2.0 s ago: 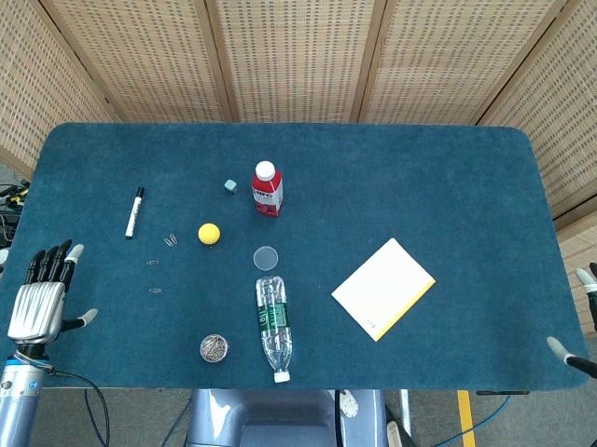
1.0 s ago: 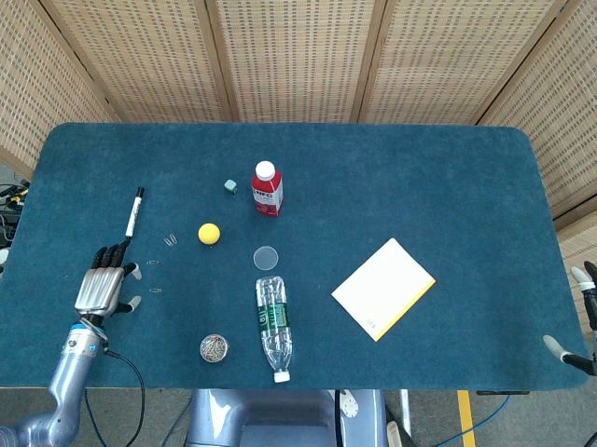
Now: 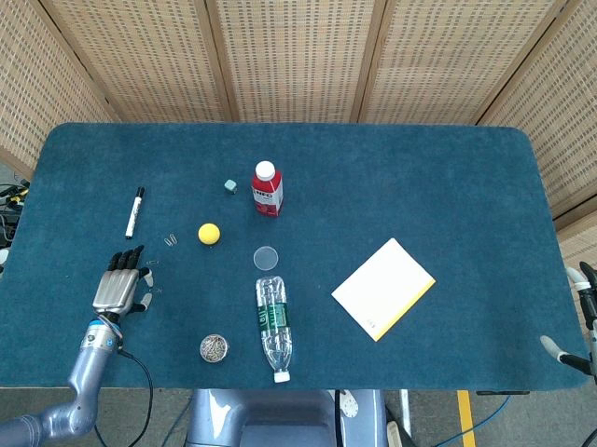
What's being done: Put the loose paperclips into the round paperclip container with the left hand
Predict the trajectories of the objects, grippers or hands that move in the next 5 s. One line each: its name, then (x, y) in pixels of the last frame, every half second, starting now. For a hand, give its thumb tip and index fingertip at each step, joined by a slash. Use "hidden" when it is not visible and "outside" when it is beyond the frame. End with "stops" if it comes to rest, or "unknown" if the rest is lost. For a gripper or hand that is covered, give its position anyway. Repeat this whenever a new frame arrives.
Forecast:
silver paperclip: (155, 291) (155, 291) (155, 291) (155, 290) (160, 290) (174, 298) (197, 328) (207, 347) (208, 350) (214, 348) (214, 348)
left robot hand: (150, 294)/(151, 285) (153, 294)/(154, 287) (154, 292)/(155, 288) (154, 292)/(155, 288) (159, 292)/(160, 288) (171, 299)/(173, 295) (193, 329)/(197, 325) (202, 349)/(207, 343) (203, 352)/(209, 345) (196, 340)/(208, 318) (144, 278)/(148, 263)

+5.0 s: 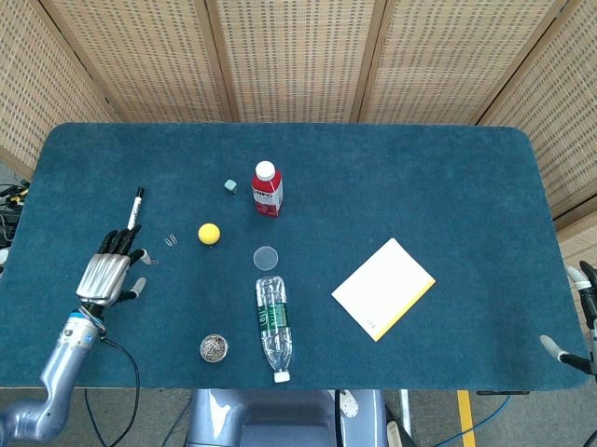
silver paperclip: (152, 263) (152, 263) (152, 263) (152, 263) (152, 263) (152, 263) (154, 264) (157, 266) (170, 272) (202, 311) (204, 341)
left robot hand: (144, 278)/(148, 263) (144, 266)/(147, 254) (150, 263)/(151, 254) (152, 265)/(153, 257) (153, 265)/(154, 259) (154, 264)/(154, 261) (154, 266)/(154, 262) (157, 268)/(157, 264) (171, 274)/(171, 270) (203, 313)/(204, 309) (203, 343)/(206, 339)

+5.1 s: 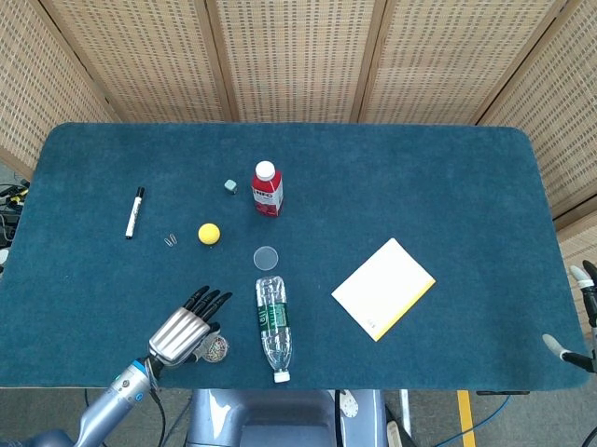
left robot hand: (202, 349)/(206, 345) (206, 352)/(210, 347) (205, 354)/(212, 342) (194, 319)/(201, 303) (177, 276)/(181, 260) (174, 245)/(177, 230) (175, 239)/(178, 225) (173, 240)/(176, 229) (174, 240)/(176, 232) (174, 240)/(176, 235) (174, 240)/(175, 237)

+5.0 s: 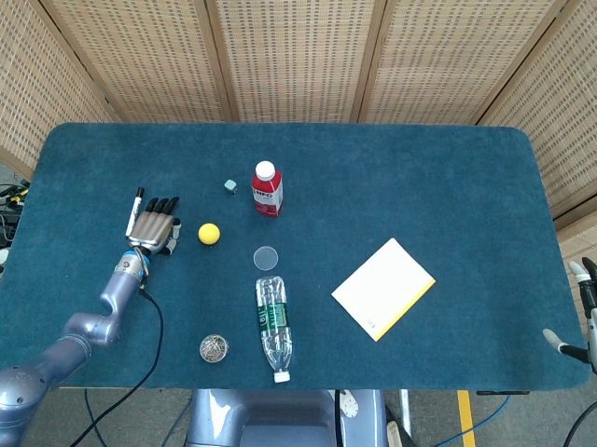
silver paperclip: (175, 238) (173, 237) (173, 240) (190, 293) (200, 342) (207, 348) (212, 348) stops
left robot hand: (174, 240)/(175, 237) (173, 239)/(173, 236) (173, 242)/(173, 238) (191, 295)/(191, 291) (198, 345)/(201, 340) (204, 350)/(209, 343) (199, 342)/(214, 323) (175, 279)/(184, 261) (165, 247)/(169, 236) (168, 241)/(171, 232) (173, 242)/(175, 234)

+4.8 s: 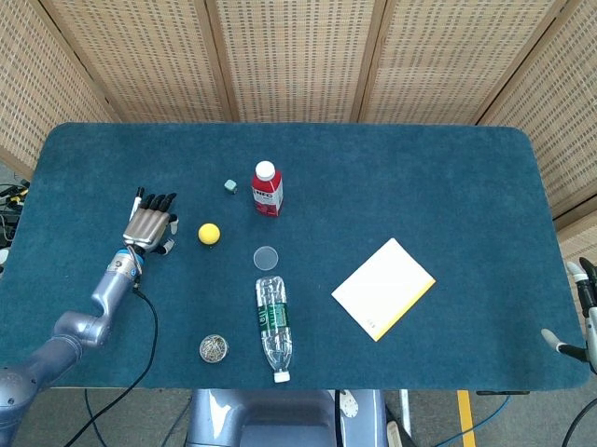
silver paperclip: (172, 241) (172, 241) (172, 241) (171, 241) (173, 240) (186, 271) (190, 312) (200, 346) (206, 348) (213, 349) (213, 349)
left robot hand: (173, 241)/(174, 233) (173, 242)/(176, 235) (172, 243)/(173, 238) (171, 243)/(171, 239) (174, 242)/(173, 238) (186, 272)/(187, 269) (189, 314)/(191, 310) (198, 349)/(201, 345) (204, 351)/(208, 345) (205, 355)/(215, 342) (189, 341)/(210, 295)

